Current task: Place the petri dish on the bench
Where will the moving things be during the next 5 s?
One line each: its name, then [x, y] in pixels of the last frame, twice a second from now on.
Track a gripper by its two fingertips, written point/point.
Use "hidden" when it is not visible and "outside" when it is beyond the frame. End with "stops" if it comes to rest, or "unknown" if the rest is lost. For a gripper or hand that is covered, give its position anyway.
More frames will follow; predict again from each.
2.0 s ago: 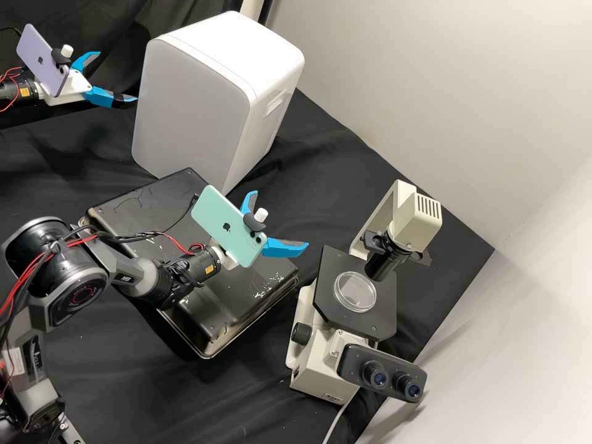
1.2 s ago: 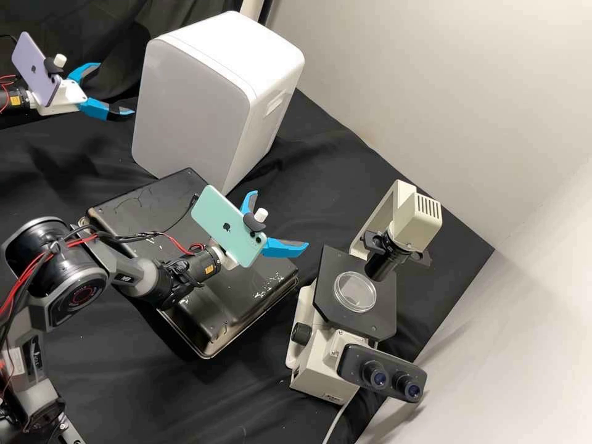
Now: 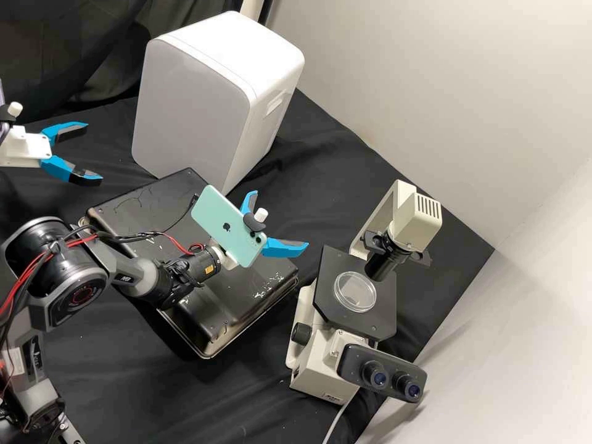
left gripper: [89, 125]/[104, 179] [85, 127]/[95, 183] [87, 130]/[94, 188] stops
right gripper: [256, 191]/[309, 243] [256, 191]/[309, 243] [256, 191]/[309, 243] [258, 193]/[310, 246] [265, 203]/[315, 260] [277, 215]/[324, 276] [289, 227]/[335, 291] [302, 237]/[345, 303] [309, 244]/[350, 312] stops

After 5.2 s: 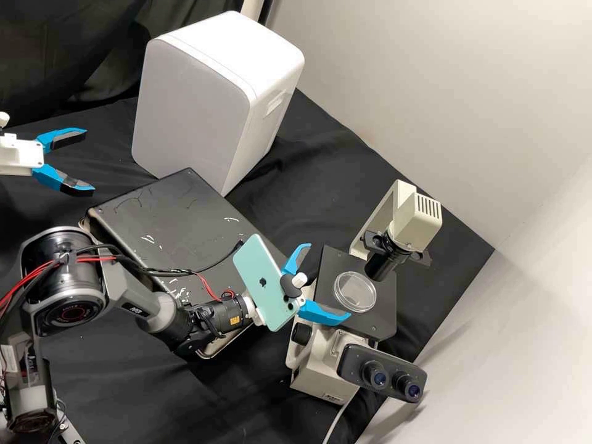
clear petri dish: [355, 291] [355, 291] [361, 283] [364, 279] [367, 277] [370, 275] [371, 275] [373, 276] [368, 272] [356, 268] [341, 266]
right gripper: [311, 244]/[352, 314] [320, 246]/[357, 314] [358, 246]/[394, 310] [362, 244]/[397, 307] [364, 243]/[398, 304] [366, 243]/[398, 300] [370, 246]/[396, 294] [373, 249]/[394, 289] [368, 247]/[390, 288] [354, 243]/[378, 283] [338, 241]/[362, 280]

